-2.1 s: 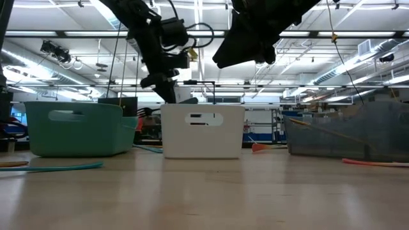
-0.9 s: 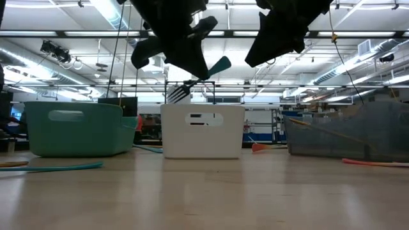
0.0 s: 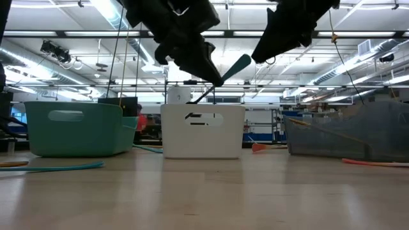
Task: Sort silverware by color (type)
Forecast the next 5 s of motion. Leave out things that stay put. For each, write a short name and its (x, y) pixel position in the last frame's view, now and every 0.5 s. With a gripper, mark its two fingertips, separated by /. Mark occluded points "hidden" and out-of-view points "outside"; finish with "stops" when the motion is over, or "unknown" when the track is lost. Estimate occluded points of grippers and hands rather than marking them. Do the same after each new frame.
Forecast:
metal fork with teal handle: (214, 87) (214, 72) (218, 45) (219, 31) (220, 18) (220, 28) (219, 39) (216, 49) (204, 57) (196, 90) (198, 110)
robot's left gripper: (223, 82)/(222, 82) (221, 66)/(221, 66) (226, 26)/(226, 26) (224, 4)/(224, 4) outside (222, 12)/(220, 7) (185, 56)/(183, 51) (157, 74)/(154, 67) (138, 64)/(132, 55) (119, 66)/(111, 59) (116, 69)/(107, 65)
robot's right gripper: (253, 59)/(257, 61) (257, 57)/(261, 59) (235, 53)/(239, 55) (217, 37)/(221, 40) (212, 28)/(214, 30) (214, 33)/(215, 34) (215, 58)/(216, 58) (213, 63)/(213, 63) (202, 71)/(202, 72) (196, 106)/(196, 106) (210, 120)/(210, 120)

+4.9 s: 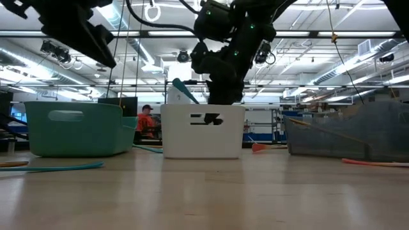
metal fork with teal handle: (199, 107) (194, 122) (192, 132) (192, 131) (195, 133) hidden hidden (204, 131) (208, 124) (217, 122) hidden
white plastic basket: (203, 131) (214, 131) (220, 132) (220, 132) (222, 132) (221, 132) (220, 132) (225, 132) (227, 132) (233, 132) (236, 132)
robot's left gripper: (116, 66)/(106, 61) (117, 68)/(109, 63) (123, 66)/(116, 62) (132, 60)/(127, 56) (139, 56)/(136, 50) (136, 52)/(130, 42) (135, 48)/(130, 40) (132, 45)/(125, 35) (128, 47)/(121, 38) (121, 48)/(112, 40) (120, 49)/(110, 41)
robot's right gripper: (207, 120)/(208, 121) (221, 123)/(222, 124) (208, 116)/(210, 120) (192, 111)/(195, 113) (185, 126)/(191, 127) (193, 112)/(200, 114) (199, 120)/(206, 121) (198, 136)/(202, 136) (201, 126)/(203, 127) (217, 126)/(219, 126) (219, 128)/(222, 128)

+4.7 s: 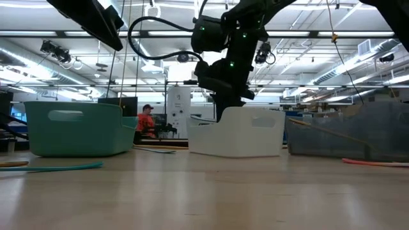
robot's left gripper: (120, 48)/(111, 40) (127, 57)/(119, 54) (71, 53)/(56, 36) outside outside outside outside outside outside outside outside
robot's right gripper: (220, 127)/(221, 127) (219, 115)/(222, 115) (208, 89)/(212, 90) (180, 56)/(184, 59) (184, 60)/(187, 63) (189, 70)/(192, 72) (194, 75)/(195, 77) (201, 96)/(202, 96) stops

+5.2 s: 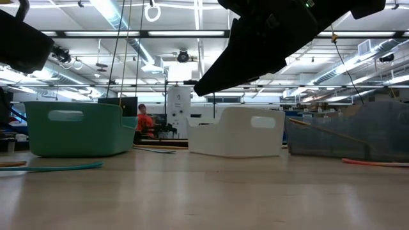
orange-brown plastic fork: (8, 164) (14, 160) (20, 160) (25, 163) (26, 163) (26, 163) (29, 153) (33, 135) (50, 103) (100, 68) (164, 44)
teal plastic utensil: (45, 168) (39, 172) (35, 174) (35, 174) (35, 174) (35, 174) (33, 173) (28, 172) stops
robot's left gripper: outside outside outside outside outside outside outside outside (35, 108)/(35, 107) (113, 65)/(113, 64) (181, 38)/(182, 38)
robot's right gripper: (197, 92)/(199, 93) (197, 92)/(199, 93) (197, 91)/(198, 92) (217, 76)/(218, 78) (213, 80)/(214, 82) (212, 75)/(213, 78) (210, 71)/(210, 74) (211, 73)/(211, 76) (241, 74)/(241, 76) (245, 52)/(245, 55) (227, 41)/(230, 49)

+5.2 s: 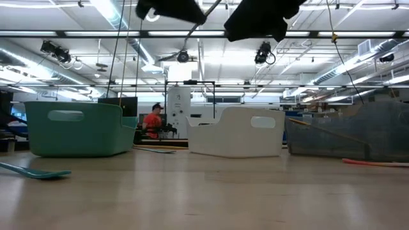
orange-brown plastic fork: (190, 33) (218, 8) (224, 2) hidden (236, 3) (247, 4) (259, 26) (277, 55) (306, 87) (341, 109) (351, 135)
robot's left gripper: (204, 20)/(205, 20) outside outside outside outside outside outside (187, 31)/(190, 26) (173, 38)/(173, 32) (168, 40)/(167, 34) (145, 55)/(142, 50)
robot's right gripper: (227, 30)/(230, 40) outside/(243, 2) outside outside outside outside (252, 36)/(252, 36) (275, 70)/(275, 70) (310, 104)/(310, 104) (354, 125)/(354, 124) (366, 126)/(366, 126)

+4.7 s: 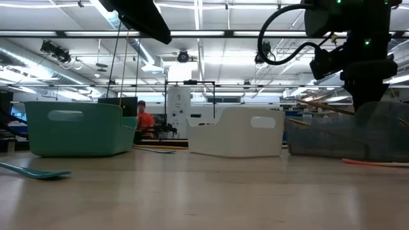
orange-brown plastic fork: (355, 114) (348, 149) stops
robot's left gripper: (169, 41)/(168, 36) (127, 56)/(122, 50) (106, 46)/(96, 36) (100, 40)/(90, 26) (98, 65)/(85, 55) (76, 70)/(60, 57) (54, 117)/(30, 111) (18, 132)/outside (19, 134)/outside (7, 158)/outside (5, 172)/outside
robot's right gripper: (361, 126)/(361, 125) (365, 127)/(365, 126) (339, 112)/(340, 111) (303, 93)/(303, 95) (266, 56)/(265, 64) (260, 42)/(257, 55) (239, 65)/(237, 77) (251, 42)/(245, 59) (261, 29)/(257, 43) (251, 55)/(246, 69) (251, 54)/(246, 68)

